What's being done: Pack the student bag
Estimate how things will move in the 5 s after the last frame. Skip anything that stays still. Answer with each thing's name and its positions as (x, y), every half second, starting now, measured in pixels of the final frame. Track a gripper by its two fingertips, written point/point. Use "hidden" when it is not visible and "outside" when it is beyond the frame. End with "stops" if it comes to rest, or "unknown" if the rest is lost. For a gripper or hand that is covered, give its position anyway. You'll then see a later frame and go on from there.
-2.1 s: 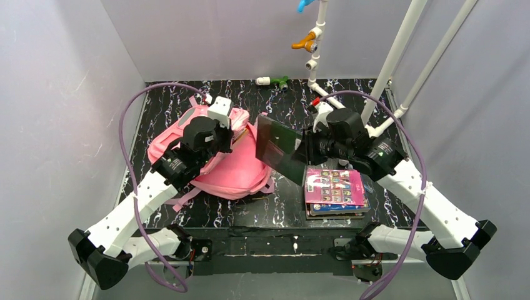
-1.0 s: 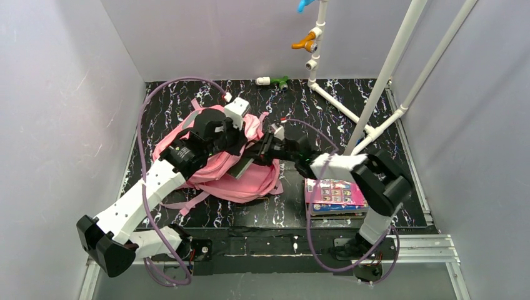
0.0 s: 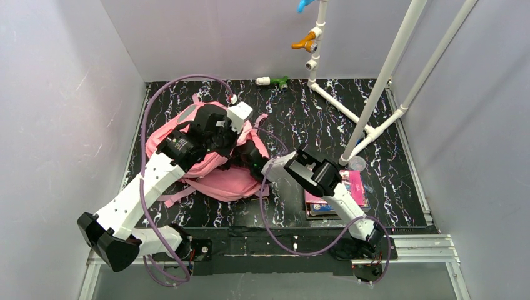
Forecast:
pink and orange book: (335, 186) (335, 186) (335, 186) (335, 186) (335, 186) (335, 186) (335, 186) (334, 186) (333, 184) (314, 177) (283, 161)
robot's left gripper: (237, 142)/(237, 142) (231, 140)/(231, 140) (230, 141)/(230, 141) (230, 153)/(230, 153) (249, 163)/(263, 170) (294, 193)/(307, 194) (305, 197)/(313, 194) (311, 195)/(315, 193) (310, 192)/(310, 192) (285, 174)/(285, 174) (255, 149)/(255, 149)
robot's right gripper: (201, 157)/(204, 160) (216, 166)/(226, 173) (210, 163)/(213, 165) (246, 177)/(265, 172) (302, 163)/(326, 159) (317, 172)/(341, 173) (316, 176)/(341, 177) (315, 175)/(340, 176) (315, 175)/(340, 176) (301, 174)/(324, 171) (286, 177)/(306, 166)

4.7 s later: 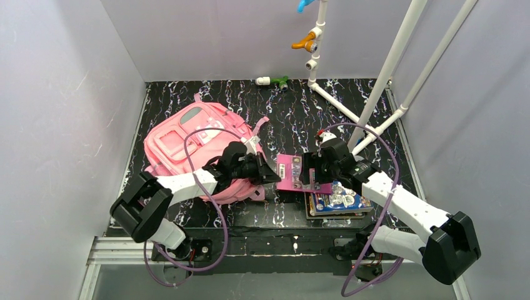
pink and orange book: (304, 174) (269, 152) (255, 143) (251, 142) (255, 132) (257, 132) (251, 138) (244, 113) (239, 103) (242, 110) (270, 121)
robot's left gripper: (281, 179)/(281, 179) (246, 144)/(246, 144) (237, 148)/(237, 148) (236, 148)/(236, 148) (224, 148)/(238, 133) (232, 143)/(244, 143) (237, 141)/(244, 144) (244, 134)/(244, 134) (236, 106)/(236, 106) (233, 107)/(233, 107) (220, 137)/(233, 130)
robot's right gripper: (300, 178)/(322, 175) (277, 180)/(295, 163) (261, 166)/(272, 150) (262, 148)/(262, 147) (265, 147)/(266, 146) (252, 137)/(253, 137) (250, 145)/(250, 145) (248, 143)/(249, 142) (251, 131)/(249, 139) (248, 112)/(244, 116) (250, 122)/(250, 122)

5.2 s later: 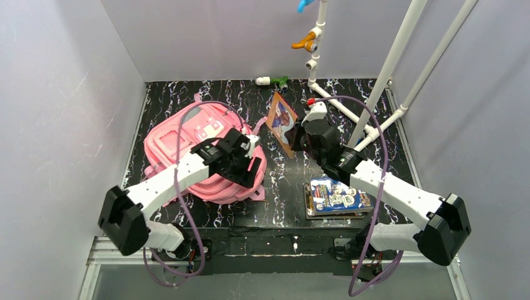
pink and orange book: (282, 124) (281, 131) (283, 144) (263, 152) (241, 160) (221, 167) hidden hidden hidden hidden hidden
robot's left gripper: (239, 177)/(252, 184) (232, 187)/(236, 190) (228, 168)/(229, 168) (223, 147)/(223, 147) (223, 144)/(223, 144) (222, 141)/(222, 141) (223, 143)/(223, 143) (222, 147)/(222, 147) (248, 158)/(264, 167) (293, 178)/(309, 185) (297, 181)/(313, 185)
robot's right gripper: (286, 133)/(287, 133) (286, 140)/(287, 140) (288, 152)/(289, 151) (273, 170)/(274, 170) (228, 158)/(228, 159) (217, 170)/(226, 176) (200, 169)/(204, 169) (235, 180)/(252, 174) (305, 173)/(330, 172) (348, 171)/(370, 185) (358, 177)/(373, 191)

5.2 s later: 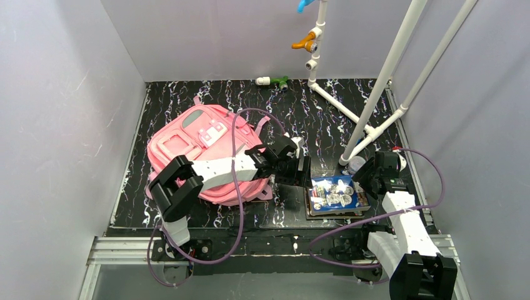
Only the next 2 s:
blue illustrated book: (337, 194) (327, 193) (318, 192) stops
robot's left gripper: (297, 184)/(312, 187) (288, 187)/(306, 188) (283, 186)/(301, 185) (292, 189)/(302, 185) (289, 183)/(294, 181)
robot's right gripper: (354, 178)/(366, 189) (338, 179)/(346, 186) stops

